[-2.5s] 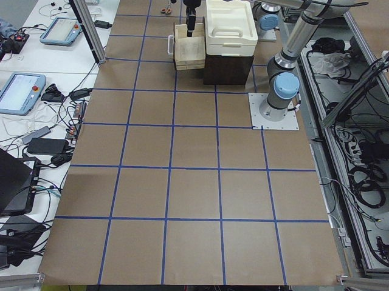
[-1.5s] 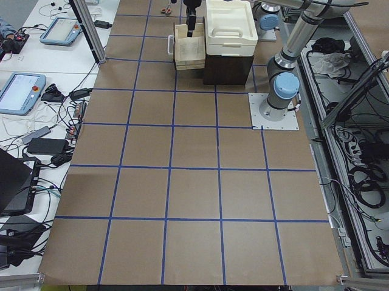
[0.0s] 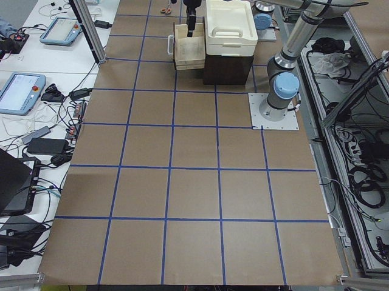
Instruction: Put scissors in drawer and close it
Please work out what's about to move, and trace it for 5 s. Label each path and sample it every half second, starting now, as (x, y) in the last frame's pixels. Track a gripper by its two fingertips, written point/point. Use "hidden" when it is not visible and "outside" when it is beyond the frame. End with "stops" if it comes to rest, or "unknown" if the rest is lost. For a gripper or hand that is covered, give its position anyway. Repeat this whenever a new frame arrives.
robot's right gripper: outside outside outside outside outside (173, 2)/(162, 0) (173, 4)/(162, 3) (175, 6)/(164, 7) (174, 7)/(165, 8) (171, 7)/(167, 7) (169, 3)/(166, 3)

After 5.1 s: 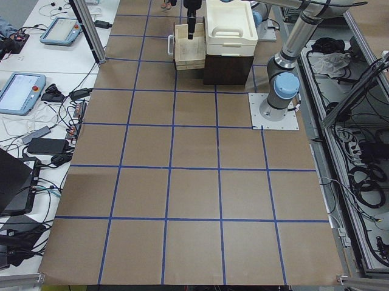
orange-handled scissors: (166, 4) (169, 7) (172, 10) (175, 13) (179, 25) (184, 37) (186, 44) (186, 47) (185, 50) stops
robot's right gripper: (169, 2)/(165, 2) outside outside (178, 10)/(174, 11) (187, 26)/(182, 26) (189, 38)/(185, 38) (189, 41)/(184, 42) (191, 41)/(181, 41) (187, 30)/(174, 26) (182, 20)/(176, 12) (179, 4)/outside

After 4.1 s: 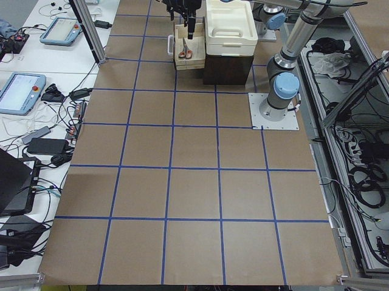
orange-handled scissors: (185, 51) (185, 51) (185, 51) (185, 51) (185, 51) (185, 51) (185, 51) (188, 51) (194, 51) (201, 50) hidden
wooden drawer with white handle: (189, 46) (189, 46) (189, 46) (189, 46) (189, 46) (189, 46) (189, 46) (192, 46) (198, 46) (205, 45) (213, 45)
robot's left gripper: (190, 40)/(190, 29) (190, 40)/(190, 29) (183, 41)/(182, 30) (166, 42)/(165, 30) (156, 47)/(156, 36) (149, 51)/(150, 41) (155, 56)/(157, 47) (166, 55)/(167, 46) (172, 54)/(174, 45) (182, 55)/(184, 46) (191, 54)/(192, 45)
robot's right gripper: (185, 28)/(173, 22) (181, 16)/(177, 8) (179, 1)/outside outside stops

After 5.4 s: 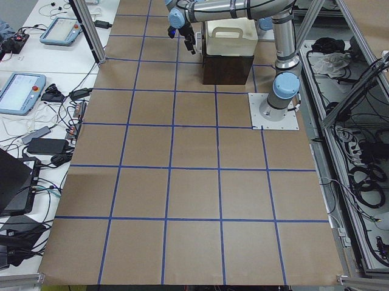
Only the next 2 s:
robot's left gripper: (194, 54)/(195, 45) (195, 53)/(196, 44) (177, 49)/(178, 40) (173, 34)/(174, 25) (184, 34)/(184, 24)

